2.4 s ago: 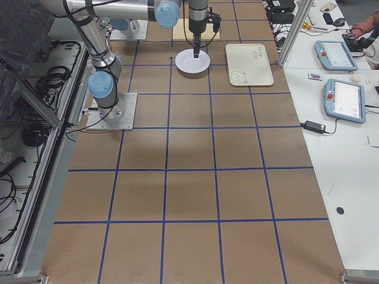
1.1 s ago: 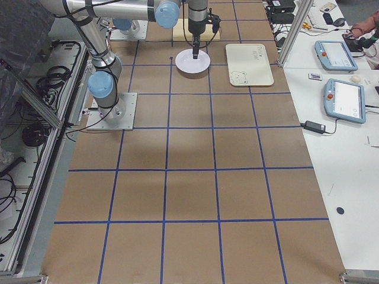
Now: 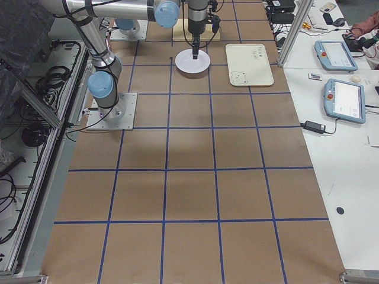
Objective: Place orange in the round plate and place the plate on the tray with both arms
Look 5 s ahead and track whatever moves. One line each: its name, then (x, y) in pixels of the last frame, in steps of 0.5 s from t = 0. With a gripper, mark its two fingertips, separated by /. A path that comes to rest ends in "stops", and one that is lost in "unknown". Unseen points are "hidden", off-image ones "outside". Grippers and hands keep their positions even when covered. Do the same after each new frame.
right gripper: (195, 59)/(195, 56) (195, 60)/(195, 56) (195, 60)/(195, 56) (195, 60)/(195, 57) (195, 60)/(195, 57) (194, 61)/(194, 57) (198, 65)/(198, 61) (205, 71)/(205, 66) (208, 74)/(208, 71) (205, 74)/(205, 73) (201, 73)/(201, 76)
left gripper: (196, 31)/(196, 25) (196, 32)/(196, 26) (196, 37)/(196, 31) (194, 48)/(194, 42) (193, 57)/(193, 50) (191, 60)/(192, 53) outside outside outside outside outside

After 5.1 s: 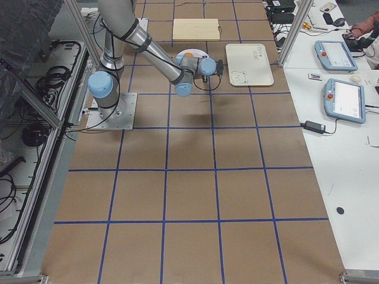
orange: (191, 58) (191, 58) (191, 58) (191, 58) (195, 56) (200, 54) (213, 51) (226, 49) (238, 51) (248, 55) (249, 58)
round white plate: (192, 61) (192, 61) (192, 61) (192, 61) (194, 59) (196, 57) (209, 53) (223, 49) (236, 51) (245, 55) (247, 58)
right gripper: (201, 73)/(201, 76) (199, 72)/(199, 75) (197, 70)/(197, 74) (194, 69)/(194, 72) (196, 68)/(196, 71) (197, 66)/(197, 69) (210, 62)/(210, 65) (224, 58)/(224, 61) (236, 59)/(236, 62) (246, 63)/(246, 66) (248, 67)/(248, 70)

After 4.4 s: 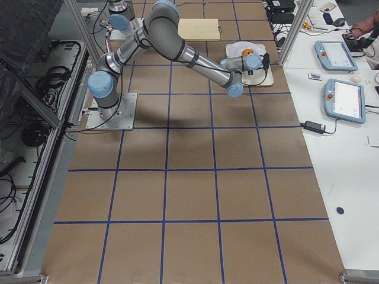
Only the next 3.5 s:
right gripper: (246, 63)/(246, 66) (247, 66)/(247, 69) (247, 67)/(247, 69) (244, 67)/(244, 66) (241, 66)/(241, 63) (231, 63)/(231, 59) (213, 59)/(214, 54) (207, 57)/(208, 53)

